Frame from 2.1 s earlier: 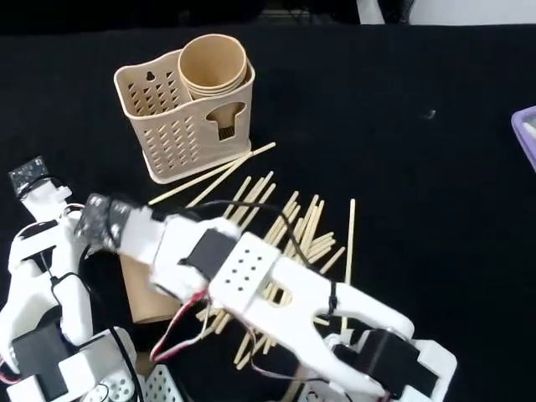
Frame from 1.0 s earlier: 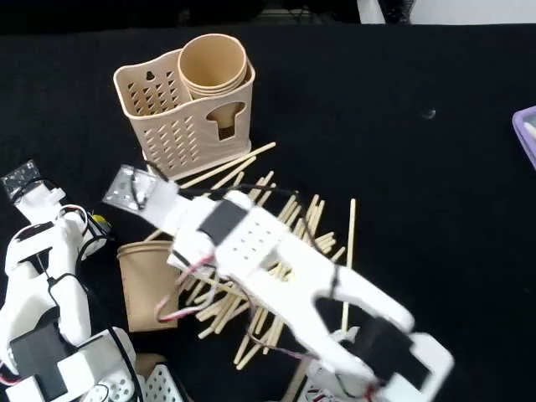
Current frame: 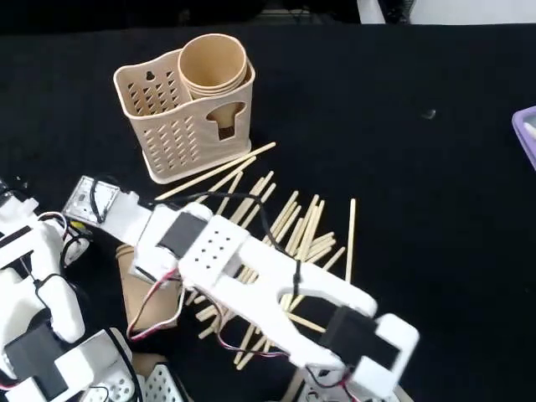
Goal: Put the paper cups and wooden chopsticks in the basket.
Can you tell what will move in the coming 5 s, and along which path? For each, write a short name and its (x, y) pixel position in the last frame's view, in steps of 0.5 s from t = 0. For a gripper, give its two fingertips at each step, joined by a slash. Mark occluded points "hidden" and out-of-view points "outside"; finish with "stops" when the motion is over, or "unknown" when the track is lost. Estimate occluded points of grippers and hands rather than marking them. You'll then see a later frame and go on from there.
brown paper cup: (147, 285) (145, 293) (149, 298) (153, 295) (153, 289) (153, 289) (151, 289) (176, 273) (209, 252) (241, 232) (254, 205)
right gripper: (157, 256)/(169, 229) (155, 259)/(166, 232) (157, 261)/(167, 236) (165, 259)/(176, 235) (176, 255)/(189, 229) (157, 261)/(171, 236) (153, 261)/(163, 242) (173, 252)/(181, 237) (198, 241)/(205, 230) (223, 230)/(228, 223) (228, 210)/(234, 203)

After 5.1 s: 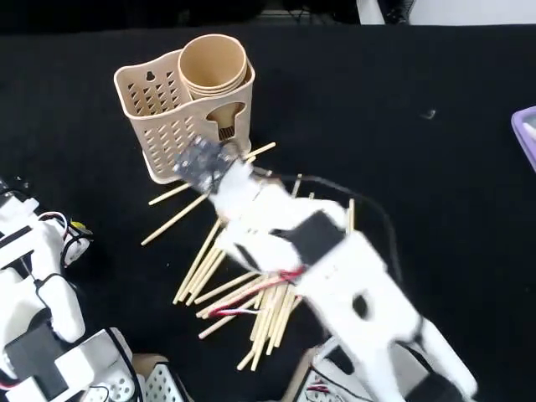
brown paper cup: (255, 199) (236, 46) (224, 38) (220, 53) (215, 68) (214, 74) stops
wooden chopstick: (296, 276) (296, 276) (296, 276) (296, 276) (296, 276) (296, 276) (296, 276) (300, 280) (303, 261) (308, 268) (306, 271)
wooden chopstick: (296, 268) (296, 268) (296, 268) (296, 268) (296, 268) (296, 268) (296, 268) (302, 285) (309, 274) (314, 278) (314, 280)
wooden chopstick: (277, 293) (277, 293) (277, 293) (277, 293) (277, 293) (277, 293) (277, 293) (289, 296) (299, 289) (299, 303) (301, 297)
right gripper: (228, 205)/(234, 199) (206, 59)/(216, 52) (194, 44)/(202, 39) (217, 83)/(232, 73) (240, 122)/(263, 108) (266, 179)/(293, 167) (289, 240)/(319, 233) (294, 249)/(310, 245) (296, 238)/(306, 236) (299, 252)/(310, 249) (299, 254)/(309, 252)

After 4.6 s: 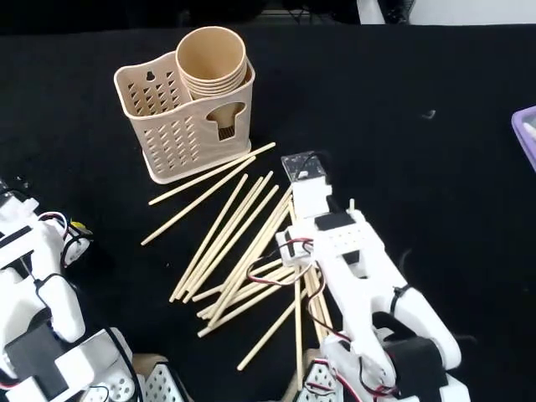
wooden chopstick: (309, 271) (306, 271) (302, 221) (300, 172) (268, 109) (193, 57) (161, 59) (168, 87) (170, 99) stops
wooden chopstick: (315, 281) (313, 280) (309, 233) (306, 183) (270, 123) (202, 76) (177, 80) (186, 108) (190, 119) stops
wooden chopstick: (298, 307) (301, 295) (303, 253) (288, 236) (284, 228) (285, 228) (285, 228) (285, 228) hidden (285, 228) (278, 234)
right gripper: (300, 256)/(312, 253) (298, 254)/(308, 251) (292, 198)/(302, 195) (293, 152)/(303, 150) (260, 88)/(274, 84) (186, 23)/(205, 21) (160, 33)/(182, 28) (174, 87)/(200, 75) (225, 182)/(251, 167) (272, 254)/(296, 239) (288, 270)/(308, 252)

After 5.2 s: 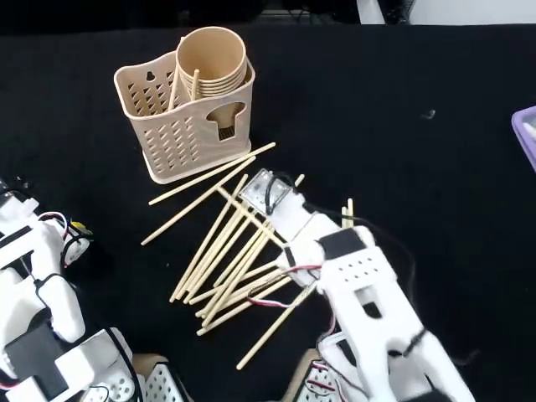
wooden chopstick: (273, 238) (270, 253) (266, 267) (264, 277) (265, 268) (258, 251) (218, 185) (178, 120) (143, 64) (130, 50) (133, 57)
wooden chopstick: (260, 270) (266, 275) (272, 280) (276, 282) (273, 273) (266, 254) (225, 188) (184, 122) (147, 66) (134, 55) (137, 64)
wooden chopstick: (352, 266) (359, 268) (367, 270) (373, 271) stops
wooden chopstick: (291, 308) (318, 306) (346, 305) (371, 305) (382, 310) (386, 312) stops
wooden chopstick: (271, 281) (267, 276) (264, 272) (261, 268) stops
right gripper: (291, 270)/(310, 251) (292, 276)/(305, 257) (292, 282)/(300, 262) (293, 285)/(295, 267) (291, 277)/(293, 269) (281, 261)/(284, 253) (235, 199)/(241, 192) (189, 137)/(198, 131) (145, 79)/(156, 73) (118, 43)/(129, 37) (123, 43)/(136, 37)

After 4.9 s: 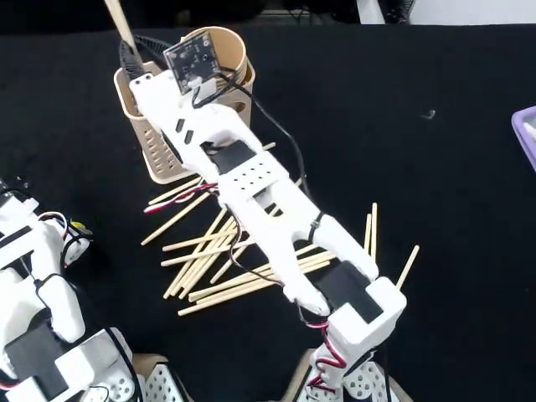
wooden chopstick: (131, 50) (139, 83) (144, 103) stops
wooden chopstick: (134, 55) (147, 100) (154, 126) stops
wooden chopstick: (373, 271) (373, 271) (373, 271) hidden (373, 271) (373, 271) (366, 258) (349, 219) (320, 204) (285, 211) (188, 188)
wooden chopstick: (386, 312) (386, 312) (386, 312) hidden hidden (377, 303) (369, 291) (356, 251) (334, 232) (306, 234) (230, 209)
right gripper: (122, 42)/(134, 36) (127, 49)/(143, 40) (193, 87)/(214, 79) (317, 185)/(345, 184) (363, 269)/(396, 273) (368, 279)/(388, 282) (362, 262)/(373, 263) (346, 224)/(356, 223) (319, 211)/(329, 208) (287, 221)/(296, 214) (207, 203)/(214, 194)

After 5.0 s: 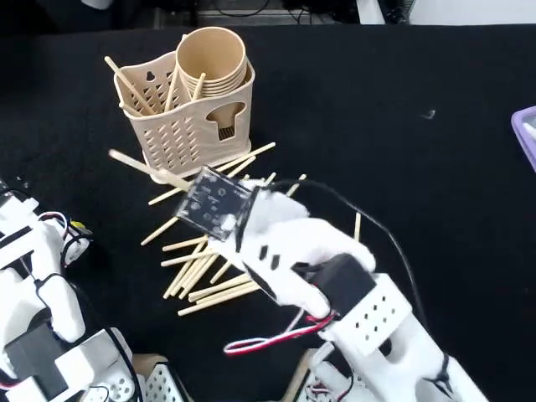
wooden chopstick: (188, 188) (121, 54) (132, 78) (142, 102) (147, 99) stops
wooden chopstick: (230, 209) (138, 84) (145, 86) (152, 88) (169, 100) stops
wooden chopstick: (263, 275) (263, 275) (263, 275) (263, 275) (263, 275) (263, 275) (263, 275) (262, 277) (255, 279) (226, 237) (175, 131)
wooden chopstick: (261, 268) (261, 268) (261, 268) (261, 268) (261, 268) (261, 268) (261, 268) (262, 271) (259, 277) (233, 235) (180, 130)
right gripper: (207, 203)/(214, 194) (117, 67)/(134, 57) (122, 61)/(142, 50) (127, 54)/(149, 44) (176, 131)/(199, 116) (219, 219)/(241, 204) (241, 266)/(255, 245) (250, 284)/(256, 264) (253, 285)/(254, 273) (227, 243)/(232, 233) (172, 144)/(183, 133)

